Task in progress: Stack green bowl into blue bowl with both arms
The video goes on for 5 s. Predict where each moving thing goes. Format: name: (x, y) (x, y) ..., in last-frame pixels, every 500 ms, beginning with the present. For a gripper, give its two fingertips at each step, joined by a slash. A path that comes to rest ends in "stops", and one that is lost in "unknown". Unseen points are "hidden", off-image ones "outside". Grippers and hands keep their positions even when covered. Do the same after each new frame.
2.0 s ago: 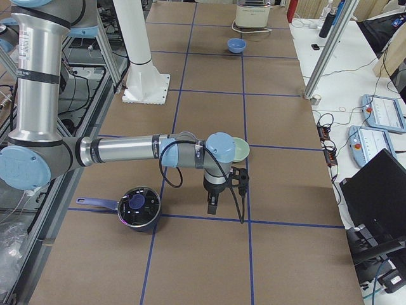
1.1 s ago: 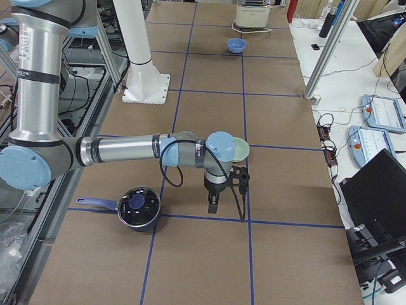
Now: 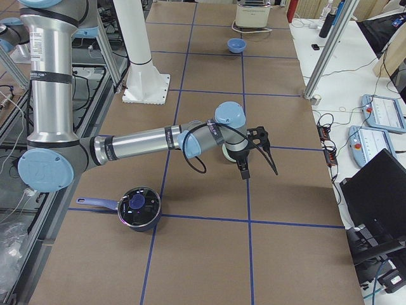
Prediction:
blue bowl: (237, 46) (237, 46) (237, 46) (237, 46) (237, 46) (237, 46) (237, 46) (237, 46) (237, 45) (238, 44) (232, 55)
robot's left gripper: outside/(239, 1) (238, 20)/(237, 26) (238, 33)/(237, 39) (237, 40)/(237, 41) (238, 41)/(237, 42) (239, 38)/(238, 41) (241, 35)/(240, 38) (240, 37)/(239, 40) (239, 40)/(239, 40) (239, 39)/(239, 39) (240, 45)/(240, 45)

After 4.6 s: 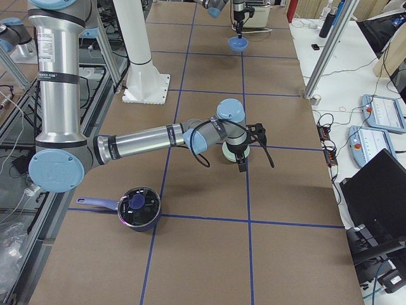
blue bowl: (238, 44) (231, 58) (224, 73) (219, 84) (217, 85) stops
robot's left gripper: (240, 38)/(240, 38) (238, 50)/(238, 50) (226, 68)/(226, 69) (218, 78)/(218, 78) (217, 80)/(217, 80) (221, 70)/(220, 75) (234, 37)/(231, 44) (245, 4)/(241, 11) outside outside outside
robot's right gripper: (238, 151)/(243, 169) (239, 151)/(243, 169) (238, 151)/(243, 169) (238, 151)/(243, 169) (238, 151)/(243, 169) (238, 151)/(242, 169) (235, 150)/(239, 168) (228, 152)/(232, 169) (231, 152)/(235, 167) (232, 151)/(235, 163) (234, 155)/(237, 164)

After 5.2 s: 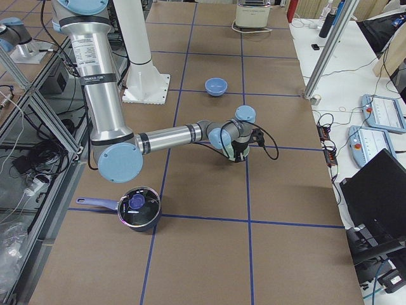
green bowl: (236, 149) (239, 130) (243, 112) (241, 95) (228, 82) (220, 76) (218, 80) (216, 84) stops
robot's right gripper: (235, 156)/(237, 163) (239, 158)/(239, 158) (247, 133)/(247, 134) (240, 100)/(240, 101) (226, 82)/(226, 83) (216, 84)/(216, 85) (215, 89)/(215, 89) (214, 90)/(214, 91) (214, 91)/(214, 91) (214, 91)/(214, 92) (224, 87)/(222, 95)

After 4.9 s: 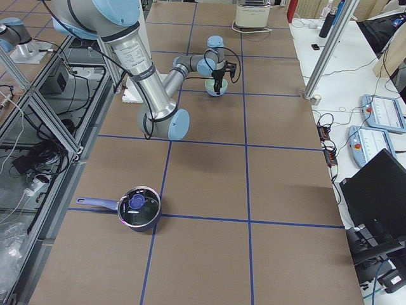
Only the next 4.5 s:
robot's right gripper: (220, 88)/(218, 94) (241, 95)/(241, 106) (255, 121)/(259, 135) (234, 175)/(239, 194) (207, 204)/(207, 226) (204, 208)/(203, 230) stops

